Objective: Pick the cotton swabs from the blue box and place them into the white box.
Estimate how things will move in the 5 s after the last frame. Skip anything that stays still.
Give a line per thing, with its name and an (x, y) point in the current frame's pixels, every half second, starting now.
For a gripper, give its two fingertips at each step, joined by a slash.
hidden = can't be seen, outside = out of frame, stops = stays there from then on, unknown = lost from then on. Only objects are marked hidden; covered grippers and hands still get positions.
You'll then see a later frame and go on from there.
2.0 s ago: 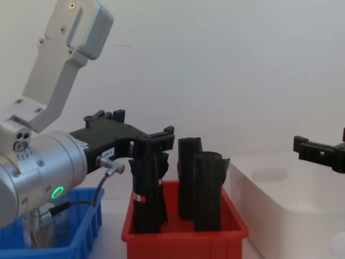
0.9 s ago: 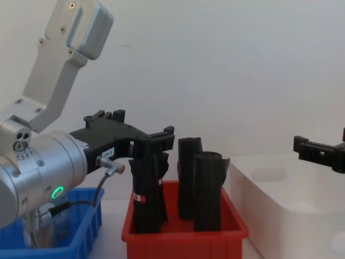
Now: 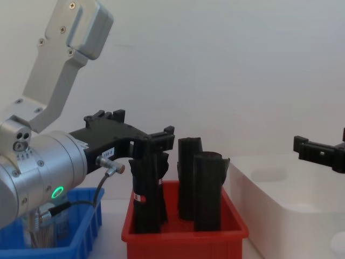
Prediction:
right gripper: (299, 145)/(344, 135) (299, 145)/(344, 135) (299, 145)/(344, 135) (287, 147)/(333, 136) (258, 155)/(302, 139) (234, 162)/(275, 144) (212, 169)/(252, 151) (194, 175)/(232, 157) (186, 176)/(221, 160) (183, 175)/(212, 161) (184, 174)/(207, 162)

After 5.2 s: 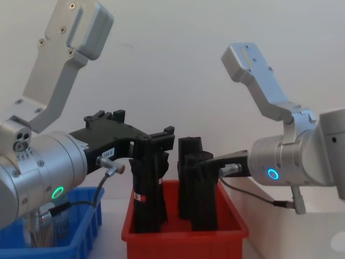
black roll of garbage bags: (202, 197) (202, 172) (214, 110) (248, 78) (286, 79) (282, 125) (277, 171) (276, 198) stops
left gripper: (119, 117)/(169, 137) (119, 117)/(169, 137) (119, 117)/(169, 137) (119, 117)/(169, 137) (119, 117)/(169, 137) (114, 118)/(164, 137) (109, 118)/(158, 138) (80, 127)/(129, 147) (16, 148)/(66, 168) (3, 178)/(51, 196) (12, 195)/(55, 211)
right gripper: (185, 174)/(205, 162) (188, 144)/(209, 135) (203, 78)/(225, 75) (239, 46)/(263, 44) (277, 47)/(302, 46) (266, 65)/(294, 63) (256, 83)/(287, 81) (249, 94)/(282, 92) stops

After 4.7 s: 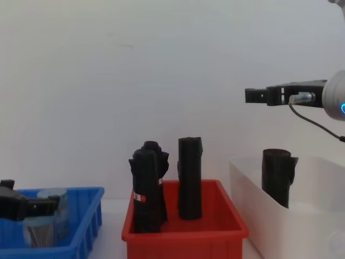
cotton swab jar with blue lid: (39, 230) (39, 230) (39, 230) (39, 230) (40, 230) (40, 229) (39, 229) (41, 225) (48, 202) (54, 160) (58, 88)
left gripper: (8, 188)/(54, 205) (14, 199)/(56, 215) (14, 207)/(55, 222) (11, 210)/(53, 225) (17, 208)/(57, 222) (25, 205)/(62, 218) (31, 206)/(61, 216) (33, 201)/(62, 211) (41, 176)/(69, 187) (47, 133)/(75, 146) (52, 61)/(79, 78)
right gripper: (249, 96)/(281, 92) (249, 96)/(281, 92) (249, 96)/(281, 92) (249, 96)/(281, 92) (249, 96)/(281, 92) (249, 96)/(281, 92) (249, 96)/(281, 92) (249, 96)/(281, 92) (249, 96)/(281, 92) (244, 90)/(278, 86) (231, 76)/(271, 71)

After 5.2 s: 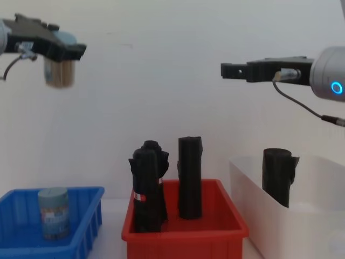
cotton swab jar with blue lid: (60, 60) (98, 7) (148, 0) (173, 0) (185, 2) (199, 8) (203, 11) (207, 14) (210, 16) stops
left gripper: (54, 32)/(81, 51) (82, 0)/(107, 0) outside outside outside outside outside outside (213, 0)/(231, 0) stops
right gripper: (225, 71)/(268, 65) (196, 49)/(240, 45) (187, 48)/(230, 41) (192, 51)/(236, 39) (189, 45)/(235, 31) (186, 39)/(233, 24) (185, 40)/(232, 24) (183, 41)/(230, 24) (182, 42)/(229, 24) (182, 41)/(228, 24) (186, 40)/(225, 25)

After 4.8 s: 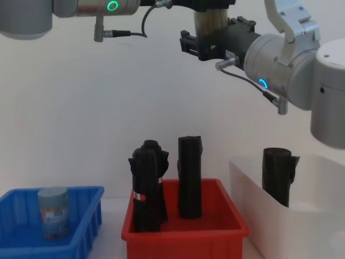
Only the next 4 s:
cotton swab jar with blue lid: (211, 18) (210, 18) (209, 18) (209, 18) (253, 44) (296, 69) (330, 96) (312, 219) (316, 222)
right gripper: (184, 40)/(227, 25) (188, 39)/(223, 26) (188, 39)/(222, 26) (187, 39)/(222, 26) (230, 63)/(264, 53) (273, 88)/(306, 81) (307, 113)/(339, 108) (290, 130)/(330, 124) (282, 135)/(325, 129)

